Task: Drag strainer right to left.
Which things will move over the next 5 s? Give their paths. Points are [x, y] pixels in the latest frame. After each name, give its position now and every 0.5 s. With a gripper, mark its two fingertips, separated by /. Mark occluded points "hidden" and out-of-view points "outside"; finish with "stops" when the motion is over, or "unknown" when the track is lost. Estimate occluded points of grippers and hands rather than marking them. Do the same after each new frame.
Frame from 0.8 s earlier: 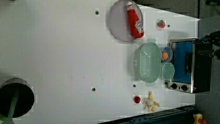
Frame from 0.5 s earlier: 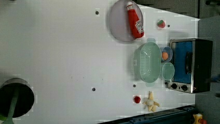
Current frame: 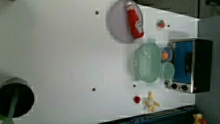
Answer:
green oval strainer: [148, 63] [148, 63] [148, 63] [148, 63] [146, 63] [141, 63] [132, 64] [124, 64] [115, 63] [102, 62] [91, 63]
black robot gripper: outside [170, 66]/[176, 81] [156, 60]/[160, 75] [145, 59]/[146, 73] [138, 59]/[138, 73] [133, 60]/[132, 74] [123, 61]/[123, 76] [114, 60]/[113, 76] [102, 58]/[102, 74] [89, 56]/[90, 74] [76, 58]/[77, 76]

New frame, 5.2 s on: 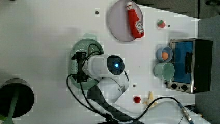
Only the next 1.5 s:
black robot gripper: [71, 58]/[72, 77] [75, 61]/[78, 79] [126, 51]/[133, 71] [154, 45]/[163, 66]

